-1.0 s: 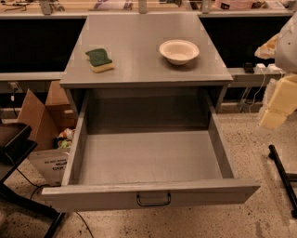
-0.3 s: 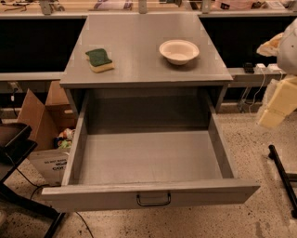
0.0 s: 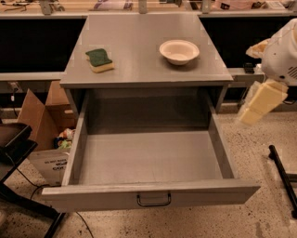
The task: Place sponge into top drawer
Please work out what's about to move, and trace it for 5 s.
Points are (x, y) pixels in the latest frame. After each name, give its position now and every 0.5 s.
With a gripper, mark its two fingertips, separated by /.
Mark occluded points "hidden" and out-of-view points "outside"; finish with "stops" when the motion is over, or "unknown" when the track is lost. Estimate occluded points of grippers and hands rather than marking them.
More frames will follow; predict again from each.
green and yellow sponge: (100, 60) (100, 60) (100, 60) (100, 60) (100, 60) (100, 60) (100, 60) (100, 60) (99, 59) (99, 58) (105, 54)
robot gripper: (239, 124)/(247, 53) (210, 101)/(233, 41) (189, 79)/(218, 38) (188, 81)/(218, 41) (160, 74)/(189, 39) (123, 64)/(151, 36) (95, 54)/(124, 32) (88, 60)/(111, 42) (89, 65)/(103, 52) (92, 64)/(103, 53) (98, 61)/(109, 49)

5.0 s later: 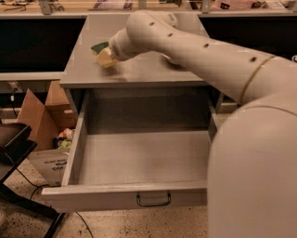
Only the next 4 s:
green and yellow sponge: (105, 54) (126, 59) (149, 86) (162, 124) (170, 161) (170, 163) (171, 163) (173, 163) (174, 162)
robot gripper: (98, 61)/(109, 49) (121, 68)/(131, 54) (143, 94)/(153, 79) (155, 133)/(167, 118) (161, 169)/(176, 156) (161, 174)/(179, 158) (161, 173)/(183, 155) (161, 169)/(186, 150) (157, 143)/(186, 121)

